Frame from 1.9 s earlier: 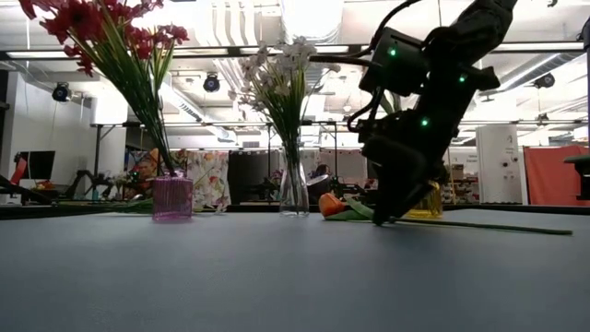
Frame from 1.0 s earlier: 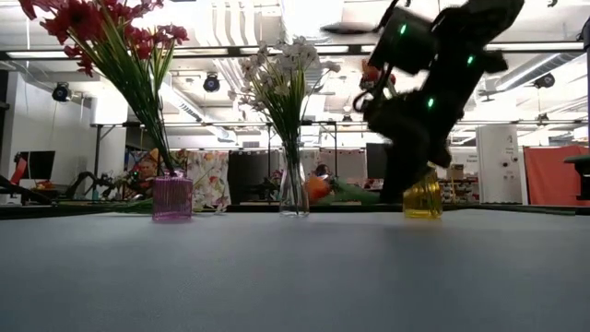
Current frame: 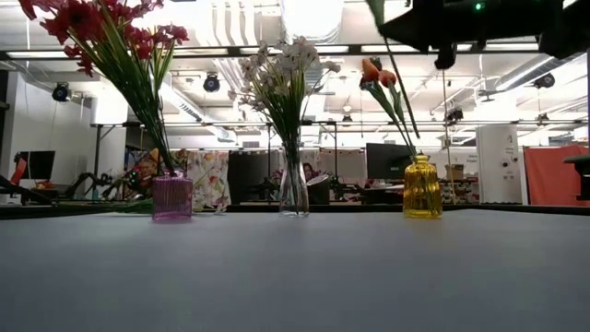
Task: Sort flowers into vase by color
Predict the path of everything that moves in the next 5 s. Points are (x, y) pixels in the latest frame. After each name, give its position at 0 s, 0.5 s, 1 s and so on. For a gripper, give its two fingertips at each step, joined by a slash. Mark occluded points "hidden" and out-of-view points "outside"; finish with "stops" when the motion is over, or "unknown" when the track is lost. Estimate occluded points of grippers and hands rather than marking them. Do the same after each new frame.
orange tulip: (388, 46) (403, 34) (414, 57) (420, 65) (419, 73) (411, 87) (411, 89) (409, 98) (402, 127) stops
robot's right gripper: (378, 30)/(378, 30) (397, 22)/(397, 22) (410, 43)/(410, 43) (415, 50)/(415, 50) (414, 57)/(414, 57) (405, 75)/(405, 75) (405, 76)/(405, 76) (403, 79)/(404, 79) (396, 82)/(406, 85) (402, 75)/(416, 77) (375, 47)/(388, 49)

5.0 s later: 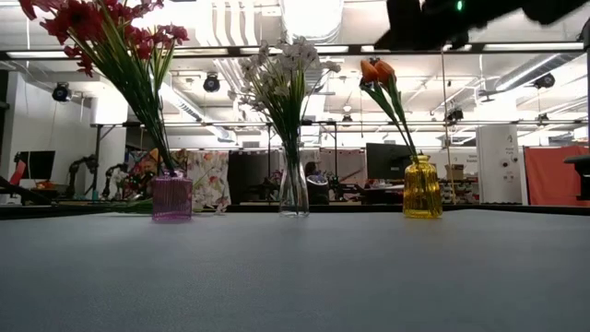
robot's left gripper: outside outside outside outside (22, 177)/(22, 177) (56, 195)/(56, 195) (55, 213)/(55, 213) (53, 205)/(53, 205) (57, 210)/(57, 210) (85, 196)/(85, 196) (94, 188)/(94, 188)
robot's right gripper: (375, 47)/(388, 49) (384, 22)/(393, 24) outside outside outside/(402, 1) (398, 0)/(402, 2) outside outside outside outside outside

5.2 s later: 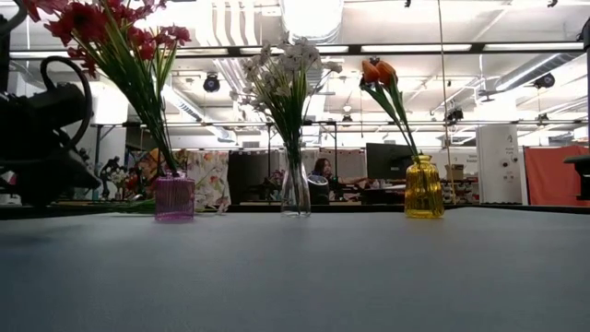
robot's left gripper: (98, 185)/(98, 185) (106, 182)/(106, 182) (103, 184)/(103, 184) (97, 186)/(100, 189) (94, 188)/(101, 194) (88, 193)/(99, 201) (88, 192)/(100, 201) (88, 192)/(100, 200) (88, 191)/(99, 200) (86, 190)/(96, 200) (83, 184)/(93, 194)

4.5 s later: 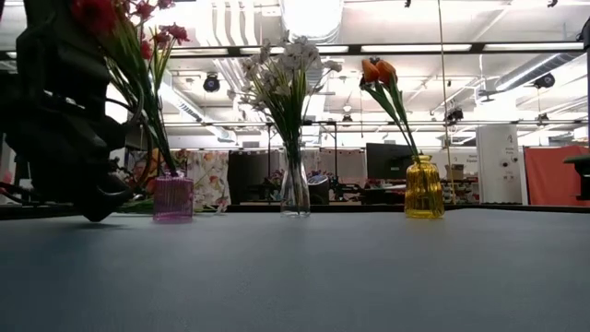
robot's left gripper: (86, 190)/(96, 200) (83, 184)/(93, 194) (72, 184)/(81, 195) (66, 188)/(73, 200) (56, 191)/(62, 204) (40, 180)/(44, 194) outside outside (76, 127)/(87, 130) (122, 145)/(147, 152) (133, 161)/(157, 165)

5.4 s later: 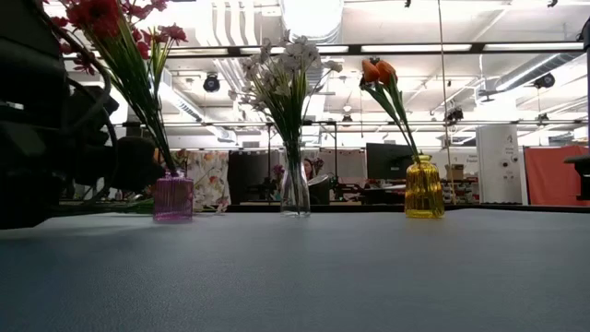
robot's left gripper: (137, 169)/(163, 174) (137, 174)/(163, 176) (141, 177)/(168, 181) (143, 178)/(169, 181) (145, 180)/(173, 183) (143, 185)/(171, 189) (145, 186)/(173, 188) (148, 191)/(176, 195) (150, 191)/(179, 195) stops

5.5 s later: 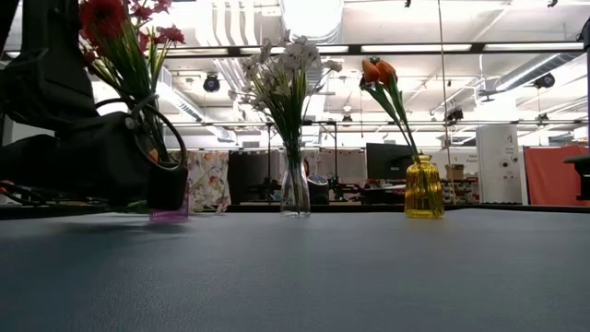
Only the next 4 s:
pink glass vase: (170, 196) (170, 196) (171, 196) (171, 196) (172, 196) (175, 197) (182, 197) (193, 197) (207, 197)
bunch of red flowers: (127, 61) (127, 61) (128, 61) (129, 61) (130, 61) (132, 60) (137, 58) (147, 55) (158, 51)
robot's left gripper: (154, 193)/(176, 195) (155, 193)/(177, 196) (156, 193)/(175, 197) (157, 193)/(175, 196) (159, 195)/(177, 197) (162, 196)/(180, 197) (168, 195)/(186, 195) (178, 194)/(196, 194) (190, 191)/(209, 189)

